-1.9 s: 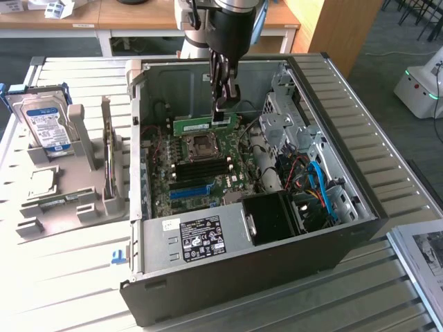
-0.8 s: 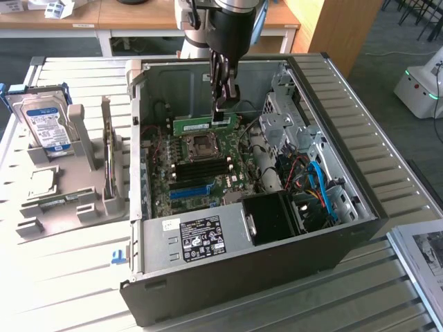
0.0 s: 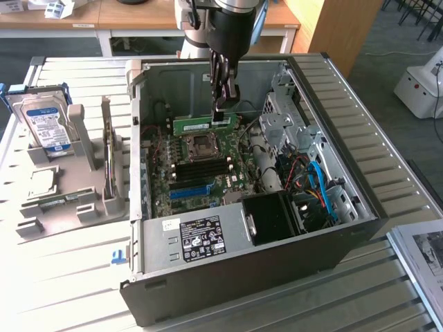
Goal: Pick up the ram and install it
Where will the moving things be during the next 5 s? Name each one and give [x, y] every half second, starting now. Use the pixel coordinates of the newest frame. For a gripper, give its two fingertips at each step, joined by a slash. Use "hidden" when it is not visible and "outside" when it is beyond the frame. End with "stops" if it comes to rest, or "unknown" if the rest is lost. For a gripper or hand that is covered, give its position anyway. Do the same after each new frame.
green RAM stick: [204, 124] [204, 125] [204, 127] [204, 131] [204, 134] [204, 138] [204, 142] [204, 146] [204, 149] [204, 152] [203, 154]
black robot gripper: [218, 121]/[218, 119] [218, 122]/[218, 120] [218, 124]/[217, 121] [218, 127]/[217, 125] [217, 131]/[217, 129] [217, 135]/[217, 133] [216, 139]/[216, 137] [216, 143]/[216, 141] [216, 146]/[216, 144] [215, 149]/[215, 147] [215, 152]/[215, 150]

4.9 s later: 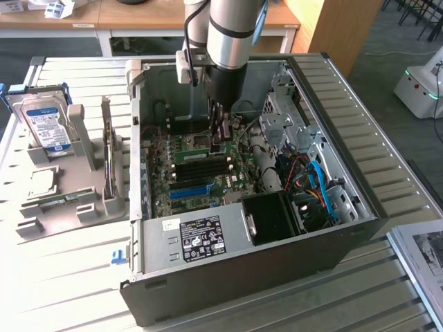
green RAM stick: [203, 154] [203, 155] [204, 156] [206, 156] [206, 157] [206, 158] [206, 160] [206, 161] stops
black robot gripper: [215, 152]/[215, 150] [215, 153]/[215, 151] [215, 154]/[215, 151] [217, 154]/[217, 151] [217, 154]/[217, 152] [217, 156]/[217, 154] [217, 157]/[217, 155] [217, 159]/[217, 157] stops

